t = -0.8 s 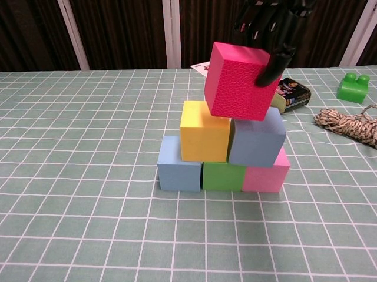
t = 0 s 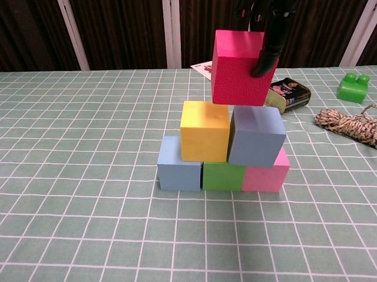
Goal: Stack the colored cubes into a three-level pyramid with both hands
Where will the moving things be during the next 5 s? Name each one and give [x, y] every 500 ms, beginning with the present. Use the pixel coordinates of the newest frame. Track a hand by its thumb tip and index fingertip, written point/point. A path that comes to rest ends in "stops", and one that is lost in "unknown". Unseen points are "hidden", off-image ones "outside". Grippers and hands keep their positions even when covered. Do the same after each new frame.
magenta cube: [243, 68] [246, 74] [243, 80] [241, 85] [243, 87] [244, 88] [245, 91] [247, 93] [248, 93] [246, 93] [243, 88]
black robot hand: [254, 74]/[239, 41] [257, 80]/[240, 47] [254, 87]/[238, 53] [251, 92]/[236, 58] [253, 94]/[238, 59] [255, 95]/[238, 60] [256, 99]/[236, 58] [258, 100]/[231, 47] [259, 100]/[231, 46] [257, 99]/[230, 46] [255, 93]/[229, 41]

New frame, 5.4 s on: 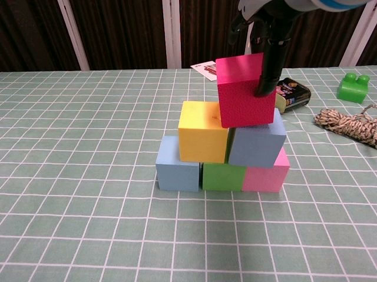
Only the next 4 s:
magenta cube: [246, 89] [247, 90] [248, 90] [251, 93] stops
black robot hand: [259, 94]/[232, 43] [261, 95]/[233, 43] [259, 93]/[232, 42] [263, 95]/[234, 43] [264, 94]/[233, 41] [266, 84]/[234, 27] [293, 49]/[261, 7] [323, 17]/[295, 0] outside

